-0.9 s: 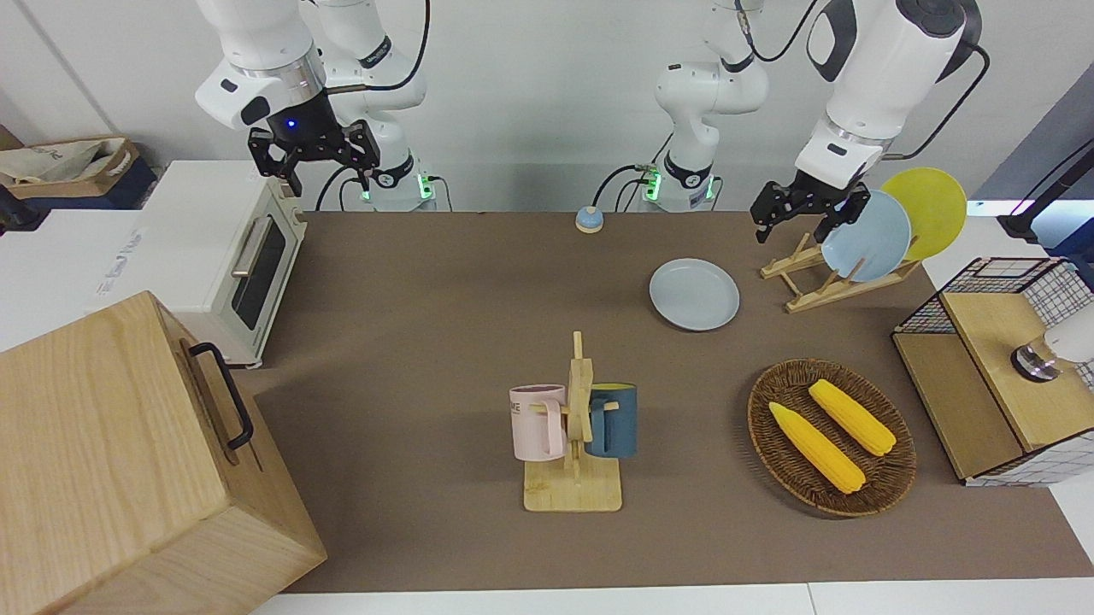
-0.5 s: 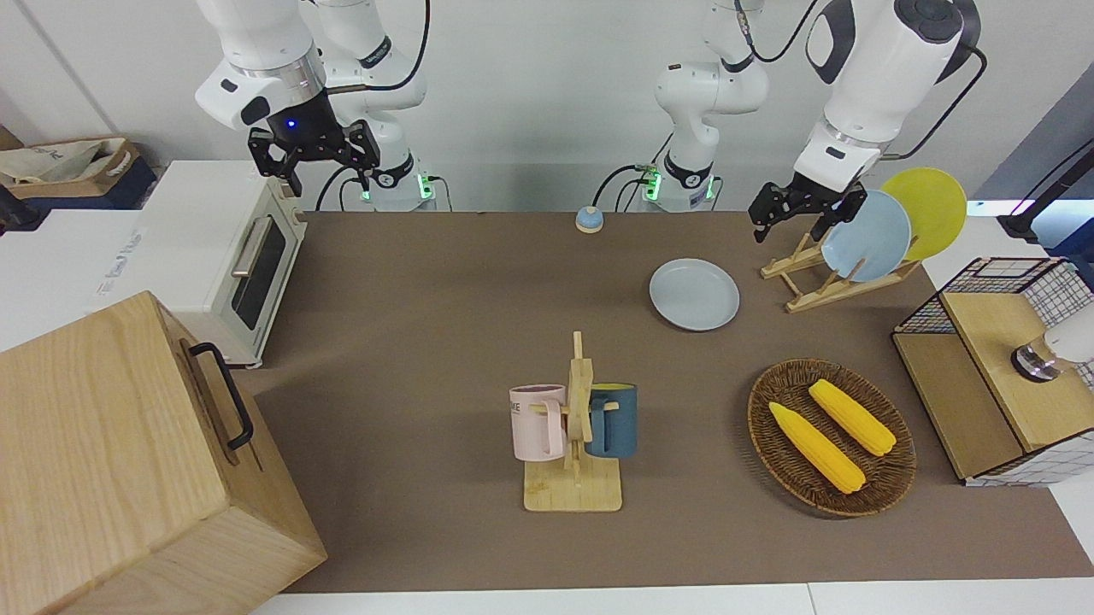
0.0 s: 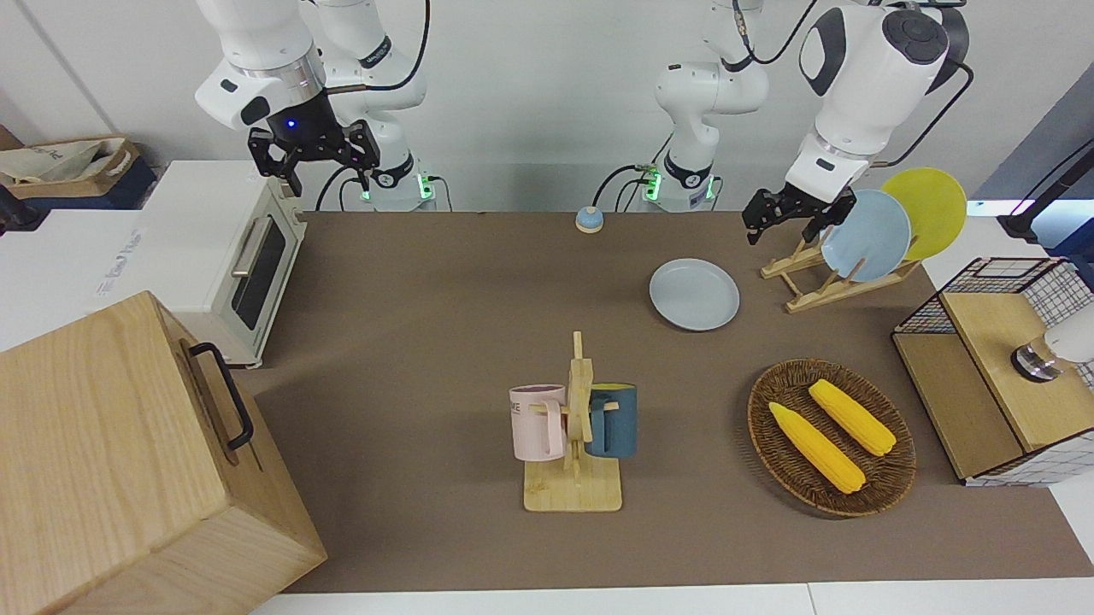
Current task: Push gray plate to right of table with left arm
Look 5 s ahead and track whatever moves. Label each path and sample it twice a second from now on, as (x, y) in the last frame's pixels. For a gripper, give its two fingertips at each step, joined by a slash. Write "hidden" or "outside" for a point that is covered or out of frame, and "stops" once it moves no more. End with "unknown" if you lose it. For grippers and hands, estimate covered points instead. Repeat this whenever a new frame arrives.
gray plate: (694, 294) (694, 294) (694, 294) (694, 294) (694, 294) (694, 294) (694, 292) (676, 293) (646, 298) (616, 303) (570, 309)
robot's left gripper: (753, 241)/(804, 238) (742, 249)/(789, 248) (729, 259)/(772, 258) (719, 271)/(760, 271) (717, 279)/(756, 279) (714, 285)/(752, 284) (723, 288)/(741, 288) (730, 289)/(733, 289) (704, 291)/(706, 291) (656, 299)/(657, 299) (610, 304)/(611, 304)

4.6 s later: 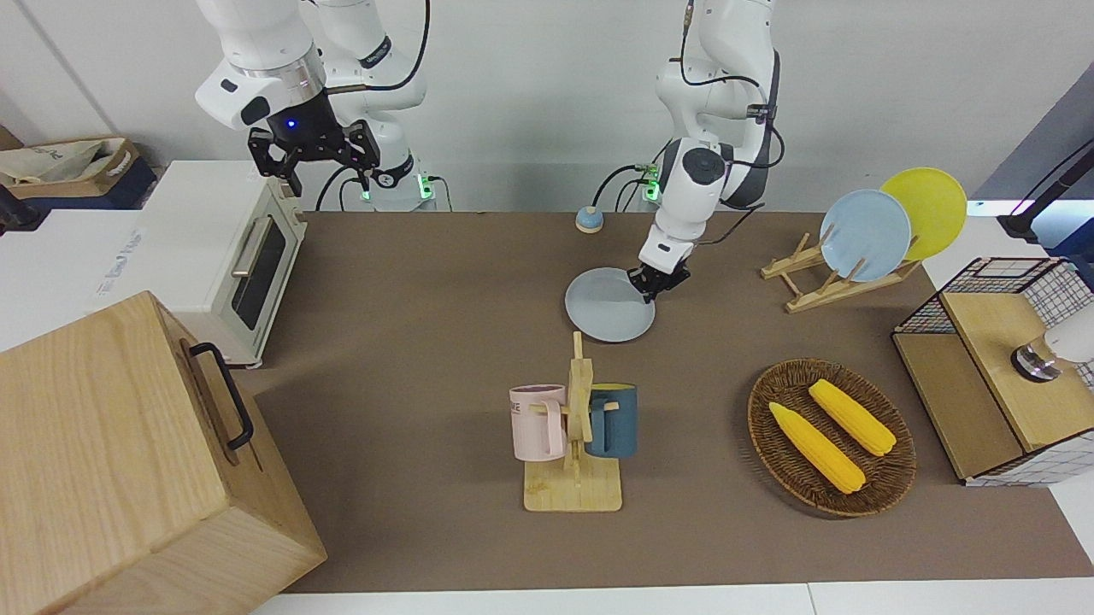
gray plate: (610, 304) (560, 310) (509, 315) (475, 320) (459, 320) stops
robot's left gripper: (648, 300)/(649, 300) (600, 305)/(601, 305) (547, 309)/(548, 309) (515, 311)/(516, 311) (499, 312)/(501, 312) (481, 314)/(507, 311) (496, 315)/(537, 308) (544, 297)/(588, 293) (603, 277)/(650, 277) (686, 262)/(735, 263) (733, 240)/(787, 242)

